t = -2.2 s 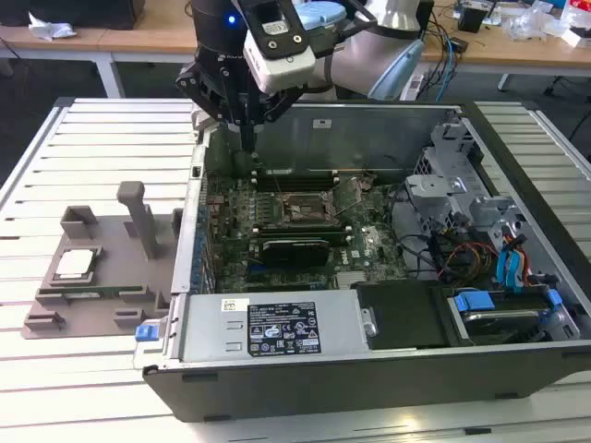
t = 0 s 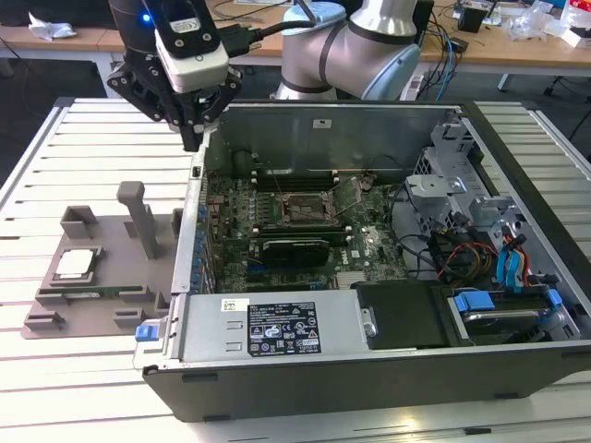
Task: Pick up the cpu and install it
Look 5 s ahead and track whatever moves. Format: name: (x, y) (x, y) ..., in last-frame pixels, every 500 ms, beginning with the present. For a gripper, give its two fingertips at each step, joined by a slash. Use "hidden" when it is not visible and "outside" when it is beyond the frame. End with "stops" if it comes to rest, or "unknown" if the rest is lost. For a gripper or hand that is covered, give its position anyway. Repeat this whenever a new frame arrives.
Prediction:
gripper: (199, 150)/(199, 150) (189, 150)/(188, 150) (181, 150)/(181, 150) (174, 150)/(173, 150) (160, 150)/(159, 150) (149, 151)/(149, 151) (142, 151)/(142, 151) (130, 152)/(129, 152) (122, 152)/(121, 152) (113, 152)/(113, 152) (104, 153)/(104, 153)

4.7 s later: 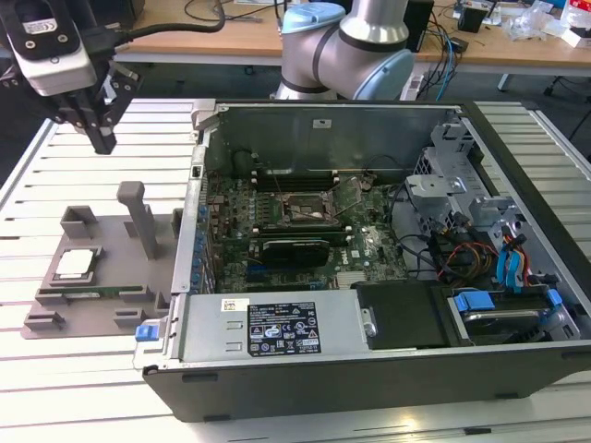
gripper: (110, 153)/(109, 153) (102, 153)/(102, 153) (93, 154)/(92, 154) (82, 155)/(82, 155) (71, 157)/(71, 157) (65, 157)/(64, 157) (57, 158)/(57, 158) (50, 159)/(50, 159) (42, 159)/(42, 159) (34, 160)/(34, 160) (23, 160)/(23, 160)

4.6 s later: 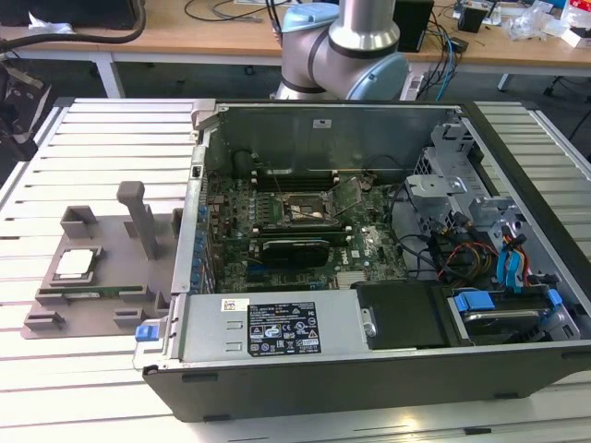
gripper: (32, 160)/(32, 160) (21, 160)/(20, 160) (18, 160)/(18, 160) (18, 160)/(18, 160) (18, 160)/(18, 160) (33, 160)/(3, 159) (35, 163)/outside (35, 162)/outside (40, 161)/outside stops

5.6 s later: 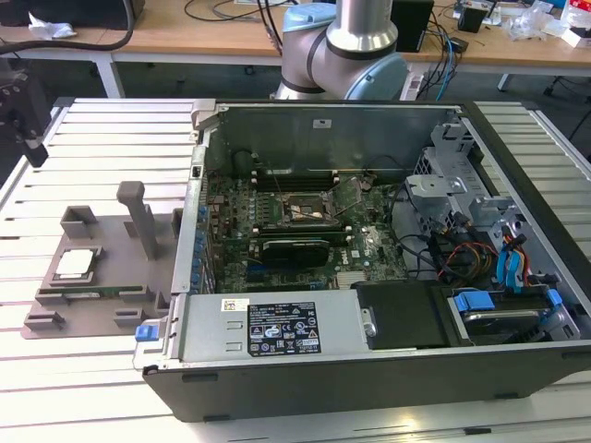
gripper: (44, 167)/outside (45, 169)/outside (47, 172)/outside (49, 175)/outside (50, 177)/outside (51, 179)/(0, 180) (52, 181)/(2, 182) (54, 184)/(5, 185) (58, 188)/(9, 189) (62, 191)/(14, 193) (65, 196)/(17, 197)

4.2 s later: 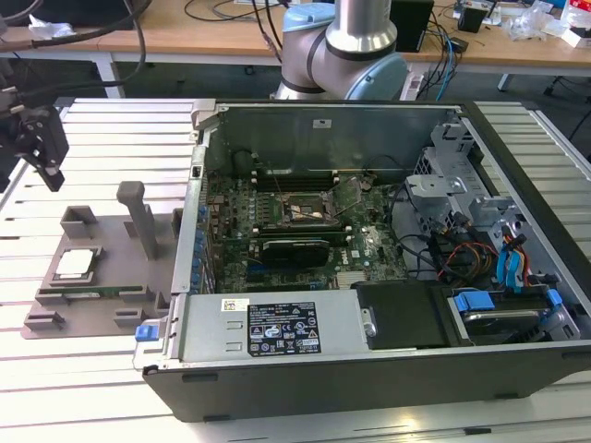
gripper: (60, 190)/(11, 191) (63, 193)/(15, 194) (65, 196)/(17, 198) (67, 200)/(20, 201) (69, 202)/(21, 204) (70, 205)/(23, 206) (71, 207)/(25, 208) (72, 209)/(26, 210) (74, 211)/(28, 212) (75, 213)/(30, 215) (77, 216)/(32, 217)

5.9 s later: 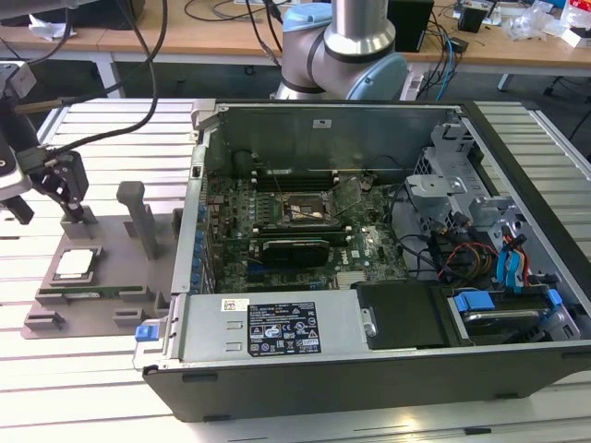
gripper: (79, 220)/(35, 221) (84, 228)/(40, 229) (86, 232)/(44, 233) (88, 235)/(46, 236) (89, 237)/(47, 238) (93, 241)/(51, 242) (93, 244)/(51, 246) (94, 254)/(52, 257) (96, 257)/(55, 261) (98, 261)/(58, 265) (100, 263)/(60, 267)

